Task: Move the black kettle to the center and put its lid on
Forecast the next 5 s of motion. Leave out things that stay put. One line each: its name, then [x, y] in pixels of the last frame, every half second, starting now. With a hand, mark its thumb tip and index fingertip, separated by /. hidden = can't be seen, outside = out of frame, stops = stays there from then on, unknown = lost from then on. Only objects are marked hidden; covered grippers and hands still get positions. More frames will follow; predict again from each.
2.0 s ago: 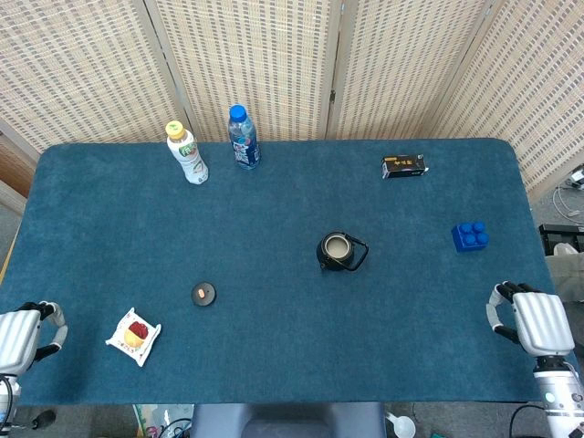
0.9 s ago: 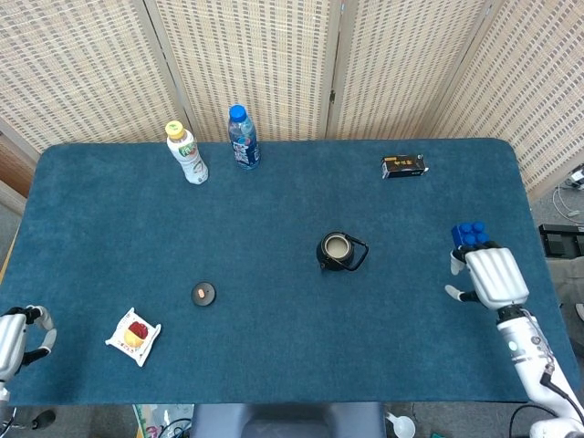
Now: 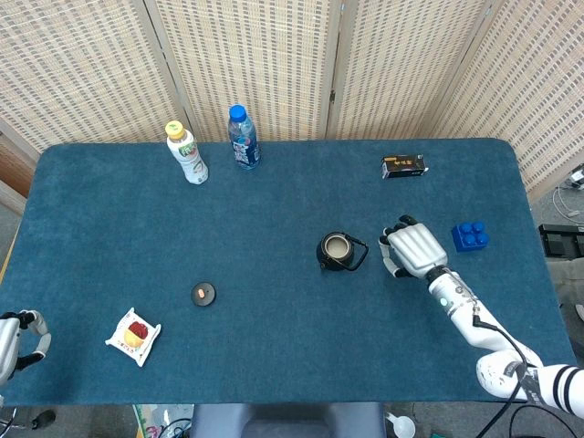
right robot hand: [385, 260]/[385, 255] [373, 266]/[367, 252] [369, 280]/[358, 253] [361, 281]/[350, 251] [358, 282]/[347, 255] [356, 283]/[346, 257] [355, 284]/[345, 259] [355, 284]/[347, 262] [356, 284]/[351, 264] stops

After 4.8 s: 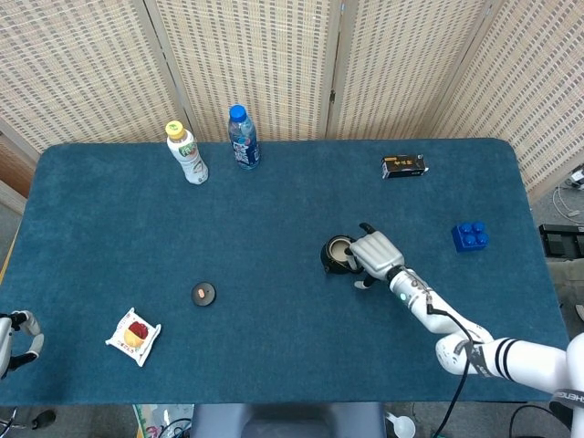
black kettle: [342, 255] [343, 255] [345, 255] [347, 255] [348, 257] [342, 259] [331, 258] [312, 258] [300, 258] [287, 259] [277, 264]
right robot hand: [356, 284]/[354, 267] [353, 281]/[353, 266] [350, 274]/[351, 261] [346, 268]/[350, 256] [340, 263]/[346, 251] [331, 260]/[337, 248] [317, 260]/[323, 247] [299, 258]/[306, 246] [284, 260]/[290, 247] [270, 262]/[275, 250] [260, 266]/[265, 254]

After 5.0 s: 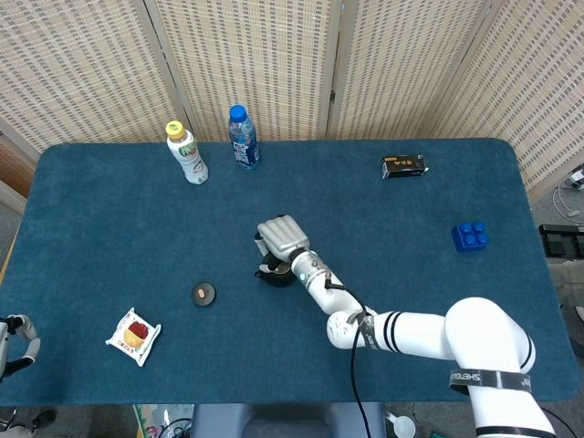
left robot hand: [38, 339]/[35, 337] [39, 340]/[36, 338] [39, 340]/[35, 338] [38, 340]/[35, 338] [39, 340]/[36, 338] [41, 341]/[37, 338] [45, 341]/[42, 339] [54, 341]/[50, 338] [67, 339]/[66, 332] [88, 341]/[92, 303] [112, 335]/[121, 278]
right robot hand: [260, 266]/[265, 254] [255, 268]/[260, 255] [267, 265]/[267, 252] [277, 262]/[272, 249] [279, 259]/[267, 235] [281, 256]/[270, 225] [299, 253]/[288, 218] [355, 256]/[343, 219] [409, 276]/[400, 238] [445, 293]/[438, 253] [462, 306]/[454, 264]

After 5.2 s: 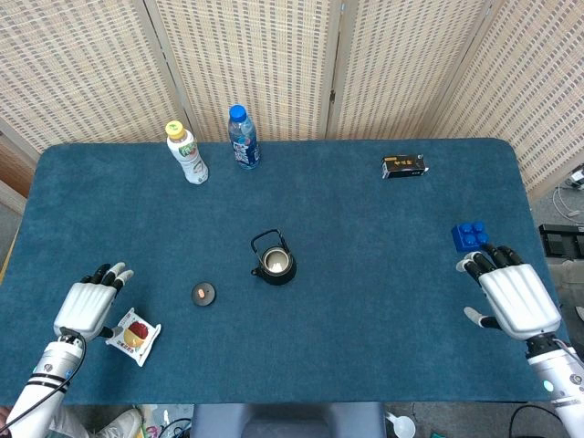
left robot hand: [121, 329]/[132, 273] [138, 324]/[150, 271] [149, 320]/[159, 273] [163, 318]/[173, 272] [174, 307]/[185, 262] [177, 316]/[187, 276] [190, 317]/[201, 276] [198, 317]/[206, 276] [200, 313]/[207, 276] [202, 311]/[209, 276] [204, 311]/[210, 277]
right robot hand: [466, 310]/[458, 267] [475, 319]/[470, 277] [479, 323]/[476, 283] [484, 324]/[484, 286] [485, 326]/[486, 287] stops

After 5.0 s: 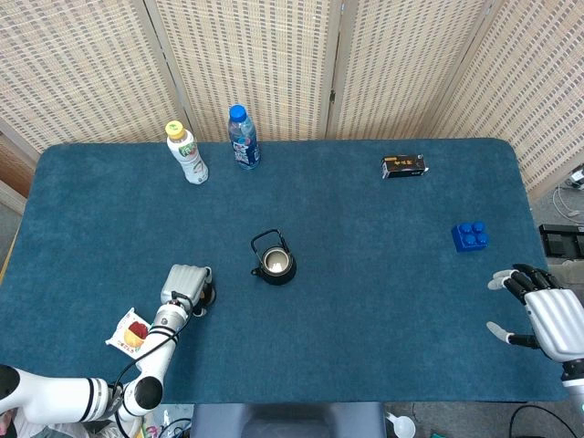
round black kettle lid: [203, 294] [203, 294] [202, 295] [201, 294] [203, 293] [208, 287] [219, 283] [232, 278] [245, 275] [255, 269] [261, 265]
left robot hand: [204, 311]/[210, 277] [205, 311]/[210, 279] [205, 311]/[208, 281] [204, 310]/[208, 280] [205, 307]/[211, 277] [209, 302]/[216, 270] [221, 299]/[228, 266] [233, 295]/[242, 262] [245, 291]/[255, 259] [254, 285]/[266, 254] [261, 281]/[274, 250]
right robot hand: [487, 323]/[489, 286] [488, 323]/[490, 286] [490, 323]/[491, 285] [493, 322]/[496, 284] [500, 320]/[503, 281] [507, 316]/[513, 280] [516, 315]/[524, 281] [521, 314]/[530, 282] [525, 314]/[534, 281] stops

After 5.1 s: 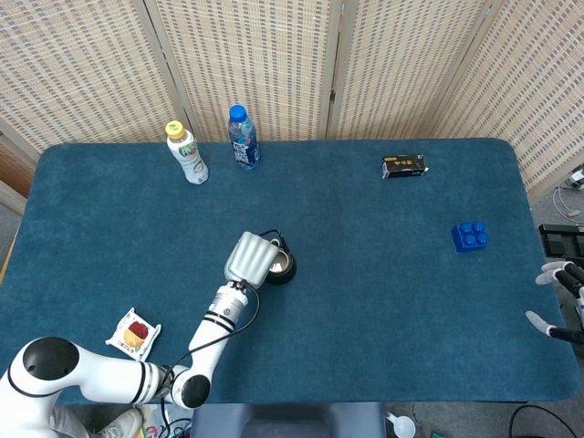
round black kettle lid: [263, 265] [275, 266] [282, 264] [279, 261] stops
left robot hand: [262, 280]/[276, 249] [274, 281]/[287, 251] [280, 279]/[293, 250] [277, 276]/[289, 247] [275, 276]/[287, 246] [274, 276]/[287, 246] [265, 277]/[278, 249] [261, 278]/[276, 254] stops

